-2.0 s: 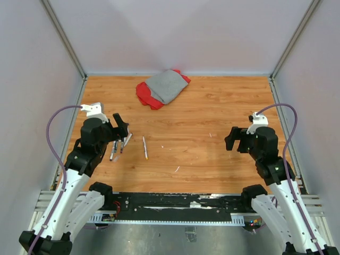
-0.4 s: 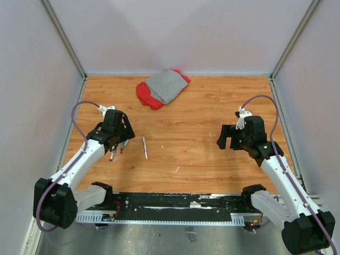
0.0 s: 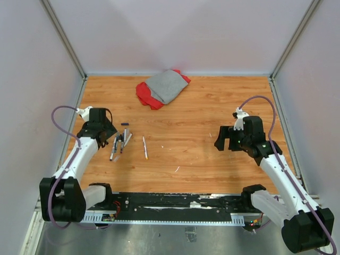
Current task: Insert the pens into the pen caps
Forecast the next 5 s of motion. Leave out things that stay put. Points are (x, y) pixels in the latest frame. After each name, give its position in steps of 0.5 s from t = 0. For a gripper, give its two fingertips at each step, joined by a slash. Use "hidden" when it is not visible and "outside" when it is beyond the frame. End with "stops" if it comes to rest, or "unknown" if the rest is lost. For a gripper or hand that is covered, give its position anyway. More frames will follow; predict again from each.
yellow pen cap: hidden (103, 136) (103, 136) (103, 136) (104, 135) hidden (169, 148) stops
robot's left gripper: (101, 138)/(111, 131) (97, 134)/(104, 128) (100, 136)/(106, 132) (101, 136)/(104, 133) (103, 133)/(104, 132) (118, 127)/(119, 127) (166, 141)/(167, 141) (168, 146)/(171, 145) (163, 141)/(167, 141) (143, 140)/(147, 139) (142, 143)/(145, 142)

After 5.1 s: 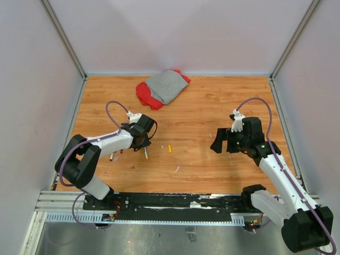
white pen with yellow end: (145, 148) (146, 147) (145, 146) (159, 146) (172, 148) (177, 148) (179, 148) (182, 148) (189, 150) (198, 153) (207, 156)
robot's left gripper: (142, 144)/(145, 143) (144, 143)/(145, 142) (143, 141)/(144, 141) (158, 139)/(159, 139) (173, 143)/(174, 143) (178, 142)/(179, 142) (180, 142)/(181, 142) (180, 142)/(180, 142) (172, 142)/(178, 142) (164, 147)/(173, 146) (167, 148)/(176, 147)
robot's right gripper: (211, 147)/(227, 145) (211, 147)/(227, 145) (215, 143)/(232, 143) (210, 144)/(225, 144) (191, 150)/(201, 145) (183, 153)/(191, 150) (176, 152)/(181, 150) (176, 149)/(177, 149) (181, 151)/(182, 151) (198, 154)/(200, 153) (206, 157)/(207, 156)

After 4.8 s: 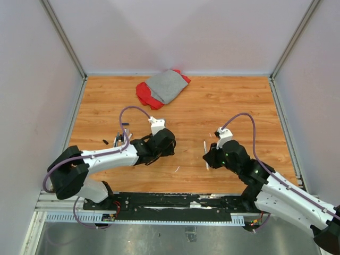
robot's left gripper: (164, 148)/(173, 148) (168, 148)/(176, 148) (166, 147)/(171, 147) (167, 149)/(171, 149) (168, 150)/(169, 151) (168, 153)/(170, 154) (163, 152)/(170, 157) (159, 155)/(165, 159) (155, 152)/(161, 155) (154, 150)/(160, 152) (161, 148)/(167, 151)

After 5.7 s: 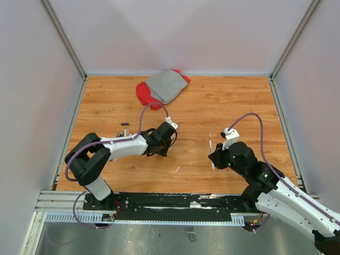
white pen with yellow end: (211, 154) (221, 152) (231, 150) (231, 151) (232, 151) stops
robot's left gripper: (164, 151)/(166, 152) (178, 154)/(179, 155) (188, 166)/(189, 171) (184, 157)/(189, 165) (169, 156)/(187, 155) (180, 166)/(196, 158) (179, 171)/(193, 164) (179, 174)/(191, 168) (180, 174)/(190, 169) (182, 173)/(188, 171) (182, 173)/(186, 172)
robot's right gripper: (210, 155)/(211, 155) (218, 151)/(220, 151) (228, 151)/(230, 150) (228, 151)/(230, 151) stops

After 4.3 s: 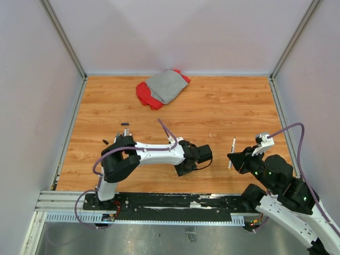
robot's left gripper: (182, 173)/(189, 170) (182, 173)/(186, 172) (181, 172)/(186, 172) (176, 165)/(181, 164) (164, 162)/(178, 159) (169, 158)/(187, 160) (173, 156)/(188, 162) (175, 156)/(188, 161) (178, 157)/(185, 159) (178, 157)/(184, 162) (179, 158)/(184, 165)

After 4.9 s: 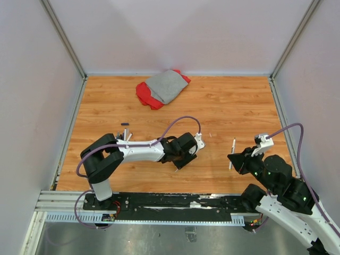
robot's left gripper: (179, 159)/(184, 165) (176, 154)/(184, 164) (171, 143)/(186, 146) (170, 149)/(184, 147) (172, 157)/(183, 152) (177, 160)/(185, 157) (177, 162)/(184, 160) (177, 163)/(181, 162) (175, 162)/(178, 162) stops

